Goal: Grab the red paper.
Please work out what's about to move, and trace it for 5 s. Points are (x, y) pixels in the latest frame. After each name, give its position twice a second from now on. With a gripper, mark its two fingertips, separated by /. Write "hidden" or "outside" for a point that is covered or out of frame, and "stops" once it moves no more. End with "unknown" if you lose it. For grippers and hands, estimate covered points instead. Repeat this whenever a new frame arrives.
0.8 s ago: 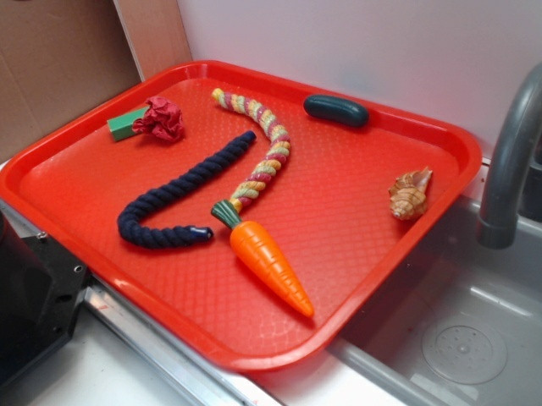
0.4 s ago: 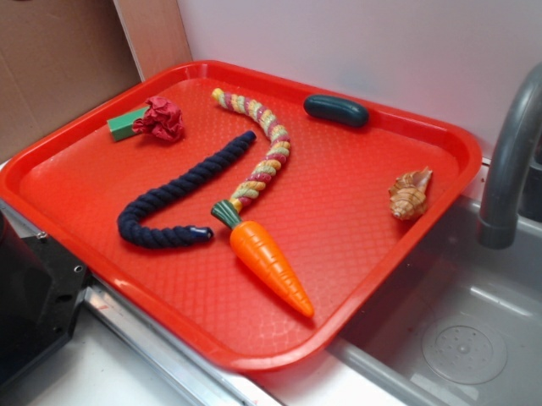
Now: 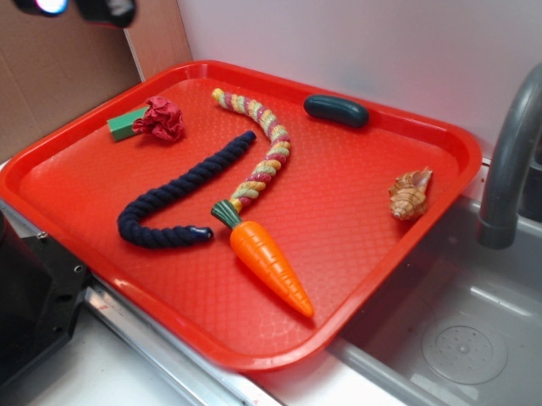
crumpled red paper: (160, 119) (160, 119) (160, 119) (160, 119) (160, 119) (164, 116) (164, 115) (164, 115) (167, 113) stops
robot's right gripper: (68, 19)/(124, 26) (86, 73)/(149, 68) (80, 96)/(141, 87) (79, 95)/(141, 87) (80, 115)/(138, 107) (105, 126)/(160, 117) (118, 132)/(173, 124) (133, 116)/(187, 103) (151, 109)/(204, 95) (157, 112)/(208, 100) (164, 112)/(210, 104)

